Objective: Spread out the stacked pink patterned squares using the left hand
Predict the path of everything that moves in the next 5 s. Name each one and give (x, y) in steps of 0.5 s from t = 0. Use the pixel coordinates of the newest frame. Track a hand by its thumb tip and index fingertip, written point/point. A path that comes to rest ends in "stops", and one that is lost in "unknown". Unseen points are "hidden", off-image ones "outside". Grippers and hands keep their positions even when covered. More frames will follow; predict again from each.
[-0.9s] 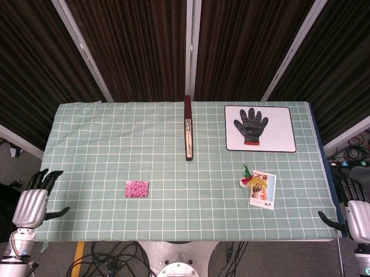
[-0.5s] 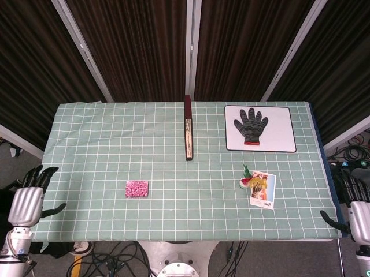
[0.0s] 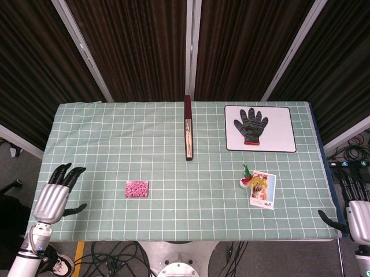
pink patterned square: (136, 189) (136, 189) (136, 189) (136, 189) (136, 189) (136, 189) (136, 189) (136, 188) (137, 188) (129, 181) (115, 174)
left robot hand: (87, 204)/(86, 168) (119, 209)/(127, 176) (133, 207)/(141, 176) (137, 204)/(144, 174) (139, 201)/(146, 173) (137, 199)/(144, 174) (135, 198)/(141, 176) (136, 198)/(141, 176) (137, 197)/(141, 176) (130, 190)/(132, 170) (116, 182)/(117, 161)
right robot hand: (319, 211)/(339, 170) (320, 211)/(339, 170) (314, 209)/(330, 171) (317, 209)/(333, 171) (319, 209)/(335, 170) (319, 209)/(336, 170) (319, 209)/(336, 170) (320, 209)/(337, 170) (320, 209)/(337, 170) (319, 209)/(336, 170) (318, 209)/(333, 172)

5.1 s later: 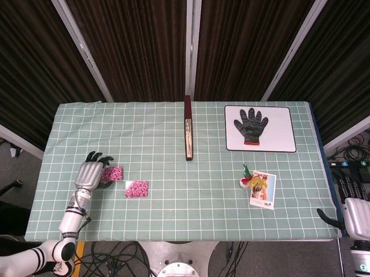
pink patterned square: (136, 189) (136, 189) (136, 189) (136, 189) (136, 188) (136, 188) (136, 187) (134, 184) (139, 175) (146, 166) (147, 161)
left robot hand: (113, 181)/(113, 159) (122, 190)/(124, 160) (137, 200)/(143, 171) (138, 199)/(143, 172) (138, 197)/(142, 172) (138, 196)/(141, 171) (138, 196)/(140, 173) (135, 192)/(138, 169) (140, 184)/(142, 160) (145, 177)/(148, 152) (134, 174)/(136, 146)
right robot hand: (317, 209)/(332, 172) (319, 209)/(335, 171) (320, 209)/(338, 170) (322, 209)/(340, 171) (323, 209)/(341, 172) (323, 209)/(341, 172) (324, 209)/(341, 173) (323, 209)/(341, 171) (325, 209)/(343, 171) (328, 209)/(349, 172) (328, 209)/(348, 172)

